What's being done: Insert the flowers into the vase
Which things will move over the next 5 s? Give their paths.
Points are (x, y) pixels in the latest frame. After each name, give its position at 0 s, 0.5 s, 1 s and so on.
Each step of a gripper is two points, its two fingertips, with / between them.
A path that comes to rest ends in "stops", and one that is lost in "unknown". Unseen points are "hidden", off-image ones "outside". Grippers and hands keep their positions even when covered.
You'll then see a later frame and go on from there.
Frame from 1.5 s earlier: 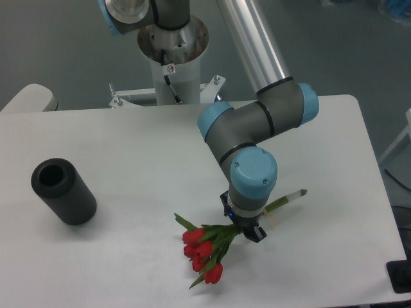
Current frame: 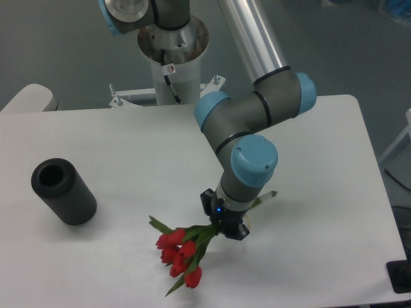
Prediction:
red tulip bouquet: (198, 242) (166, 246) (123, 244) (63, 221) (17, 175) (3, 145) (2, 144) (4, 146) (8, 153) (15, 158) (23, 164)
gripper: (220, 229)/(217, 226) (188, 231)/(186, 229) (151, 230)/(150, 229) (90, 219)/(89, 218) (15, 181)/(14, 180) outside outside outside (5, 161)/(4, 157) (16, 175)/(15, 169) (33, 180)/(30, 164)

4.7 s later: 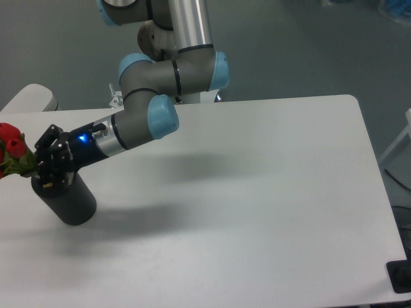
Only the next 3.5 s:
red tulip bouquet: (18, 160) (27, 168) (31, 172) stops
gripper: (25, 175)/(23, 166) (44, 188)/(37, 157) (71, 191)/(59, 154) (105, 194)/(87, 158) (172, 213)/(147, 180) (215, 241)/(187, 212) (262, 254)/(233, 228) (273, 247)/(247, 220)

